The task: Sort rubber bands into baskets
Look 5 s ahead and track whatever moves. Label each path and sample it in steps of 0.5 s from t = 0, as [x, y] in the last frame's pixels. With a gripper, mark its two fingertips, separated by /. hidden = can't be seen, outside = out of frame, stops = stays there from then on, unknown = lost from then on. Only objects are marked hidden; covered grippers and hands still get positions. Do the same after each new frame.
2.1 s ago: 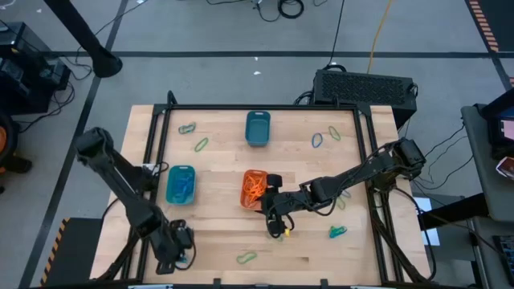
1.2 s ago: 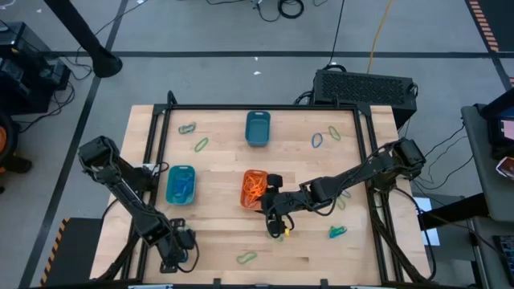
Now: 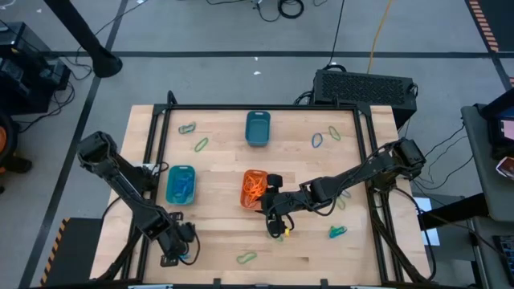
robot's left gripper: [181, 246]/[181, 247] [178, 239]/[178, 239] [170, 242]/[170, 242] [173, 229]/[173, 229] [167, 236]/[167, 236] [157, 234]/[157, 234] [172, 234]/[172, 234] [170, 234]/[170, 234] [177, 213]/[177, 213] [182, 181]/[182, 181] [181, 176]/[181, 176]

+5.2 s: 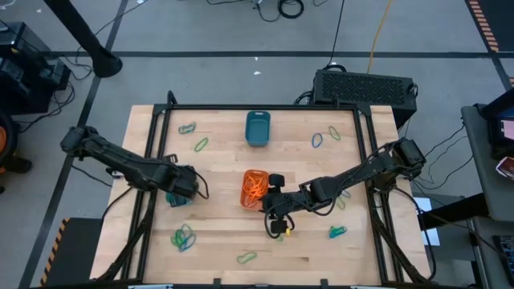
blue rubber band: [316, 140] [316, 140] [316, 140] hidden hidden hidden hidden hidden hidden hidden [251, 187]
robot's left gripper: [179, 180]/[180, 182] [178, 182]/[180, 189] [182, 190]/[183, 198] [199, 149]/[202, 156] [213, 129]/[215, 135] [230, 131]/[231, 138] [232, 136]/[233, 143] [233, 137]/[233, 144] [243, 159]/[241, 167] [250, 170]/[247, 178] [254, 182]/[250, 189]
robot's right gripper: [259, 209]/[259, 200] [259, 209]/[259, 200] [259, 209]/[259, 200] [265, 204]/[264, 195] [307, 167]/[309, 160] [315, 152]/[316, 145] [316, 152]/[316, 146] [314, 145]/[314, 145] [278, 160]/[278, 159] [254, 192]/[254, 192] [251, 193]/[251, 193]

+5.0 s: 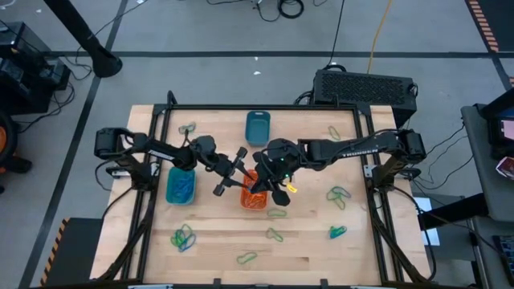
blue rubber band: [251, 187] [251, 187] [248, 185] [221, 173] [181, 184] stops
robot's left gripper: [254, 182]/[250, 189] [254, 184]/[252, 188] [253, 184]/[253, 184] [219, 174]/[219, 174] [182, 180]/[182, 181] [181, 179]/[182, 181] [187, 165]/[190, 169] [184, 132]/[187, 135] [184, 123]/[188, 126] stops
robot's right gripper: [251, 193]/[251, 193] [251, 193]/[251, 193] [257, 186]/[256, 181] [267, 188]/[266, 181] stops

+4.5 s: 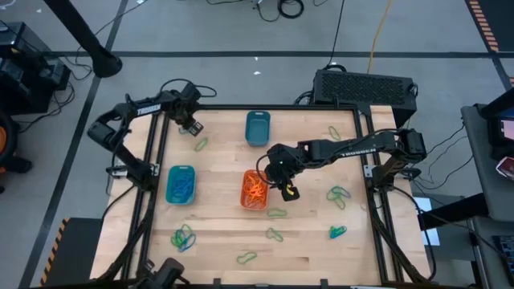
blue rubber band: [186, 128] [186, 128] [186, 128] [186, 128] [186, 128] [186, 128] hidden hidden hidden [180, 190] [180, 193]
robot's left gripper: [185, 123]/[188, 125] [184, 123]/[187, 126] [184, 123]/[187, 126] [186, 124]/[188, 127] [186, 125]/[189, 129] [186, 125]/[188, 127] [189, 123]/[189, 123] [192, 126]/[192, 126] [190, 164]/[190, 164] [176, 180]/[176, 180] [176, 180]/[177, 182]
robot's right gripper: [270, 188]/[267, 180] [270, 188]/[268, 180] [270, 188]/[268, 180] [270, 188]/[268, 180] [269, 188]/[267, 180] [269, 188]/[267, 180] [270, 188]/[268, 181] [270, 188]/[267, 181] [269, 188]/[267, 181] [269, 203]/[268, 196] [281, 248]/[278, 239]

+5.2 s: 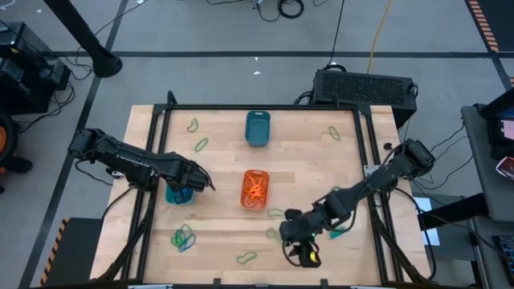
blue rubber band: [338, 232] [338, 232] hidden hidden hidden hidden [313, 230] [290, 230] [277, 223] [274, 221] [242, 210]
robot's left gripper: [176, 177]/[178, 182] [177, 170]/[179, 180] [213, 179]/[213, 189] [231, 194]/[228, 205] [231, 196]/[227, 207] [231, 196]/[227, 207] [233, 197]/[230, 208] [260, 212]/[258, 219] [276, 222]/[274, 228] [277, 220]/[275, 226] [276, 223]/[276, 224]
robot's right gripper: [288, 255]/[286, 247] [323, 244]/[324, 236] [343, 237]/[343, 229] [350, 232]/[349, 224] [347, 233]/[347, 225] [347, 229]/[347, 228] [349, 226]/[349, 226] [294, 219]/[294, 219] [278, 212]/[278, 212] [277, 211]/[277, 211] [278, 215]/[278, 210]

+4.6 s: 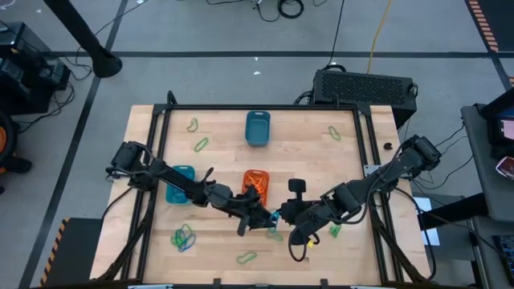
blue rubber band: [274, 221] [234, 207] [194, 194] [180, 190] [181, 192] [181, 192] hidden hidden hidden hidden [181, 189]
robot's left gripper: [277, 220]/[275, 226] [275, 224]/[275, 224] [238, 195]/[238, 195] [181, 170]/[181, 170] [177, 175]/[179, 178] [176, 174]/[180, 179] [225, 178]/[225, 185] [233, 186]/[233, 193] [234, 187]/[233, 194] [222, 187]/[221, 194] [215, 207]/[213, 214]
robot's right gripper: [277, 211]/[277, 211] [278, 216]/[278, 209] [295, 217]/[295, 207] [300, 219]/[300, 209] [304, 217]/[305, 208] [316, 204]/[318, 195] [345, 195]/[348, 187] [348, 193]/[351, 186] [349, 197]/[351, 192] [356, 181]/[356, 181] [317, 178]/[317, 178]

